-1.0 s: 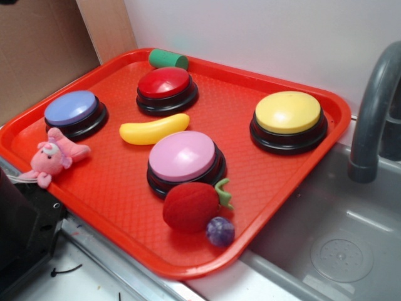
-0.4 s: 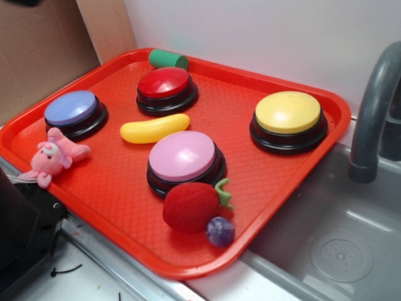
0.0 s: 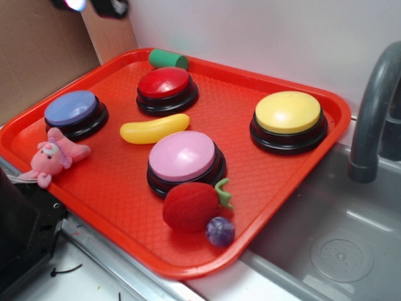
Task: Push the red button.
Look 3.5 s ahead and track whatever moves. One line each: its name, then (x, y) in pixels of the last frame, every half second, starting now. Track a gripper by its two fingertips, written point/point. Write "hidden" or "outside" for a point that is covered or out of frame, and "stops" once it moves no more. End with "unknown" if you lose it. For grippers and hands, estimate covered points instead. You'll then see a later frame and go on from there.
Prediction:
robot's right gripper: (94, 15)/(129, 21) (145, 54)/(175, 66) (156, 69)/(184, 83) (140, 75)/(168, 91) (113, 48)/(146, 59) (97, 37)/(132, 45) (91, 30)/(127, 36) (85, 27)/(122, 33)

